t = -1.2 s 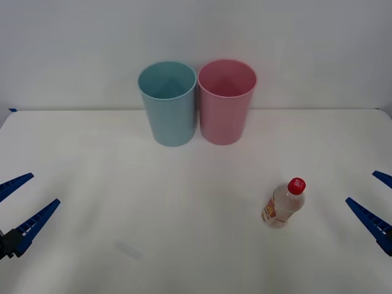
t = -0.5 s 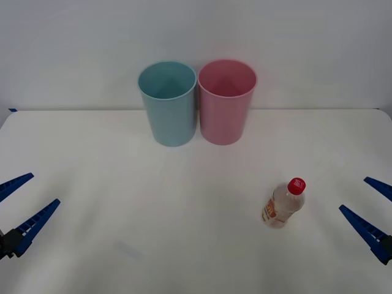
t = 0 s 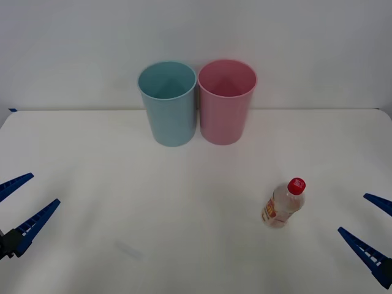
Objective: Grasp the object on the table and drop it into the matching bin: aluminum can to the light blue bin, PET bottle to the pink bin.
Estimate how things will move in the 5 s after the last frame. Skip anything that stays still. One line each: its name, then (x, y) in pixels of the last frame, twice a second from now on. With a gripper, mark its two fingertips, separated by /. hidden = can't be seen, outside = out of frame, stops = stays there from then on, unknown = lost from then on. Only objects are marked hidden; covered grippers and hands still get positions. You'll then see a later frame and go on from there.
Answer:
clear PET bottle with red cap: (283, 204) (283, 204) (283, 204) (283, 204) (283, 204) (283, 204) (283, 204) (283, 201) (286, 183) (289, 148) (292, 113)
right gripper: (339, 229)/(364, 195) (330, 241)/(356, 206) (316, 248)/(343, 213) (294, 239)/(319, 208) (275, 228)/(300, 198) (264, 219)/(291, 191) (261, 211)/(285, 190) (267, 204)/(284, 192) (269, 186)/(286, 175) (269, 153)/(288, 142) (270, 119)/(290, 109)

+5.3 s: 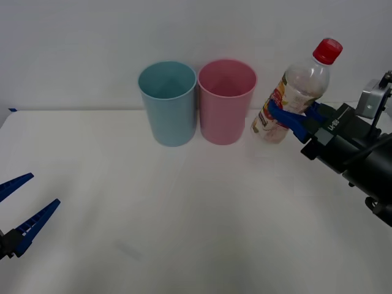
clear PET bottle with red cap: (294, 94) (273, 61) (254, 39) (242, 30) (232, 47) (221, 108) (222, 109) stops
right gripper: (270, 101)/(292, 92) (253, 67)/(275, 59) (236, 44)/(258, 38) (224, 35)/(247, 29) (215, 34)/(242, 25) (215, 44)/(249, 30) (240, 79)/(272, 58) (266, 115)/(296, 86) (288, 145)/(316, 113) (307, 172)/(333, 140) (326, 198)/(351, 166)

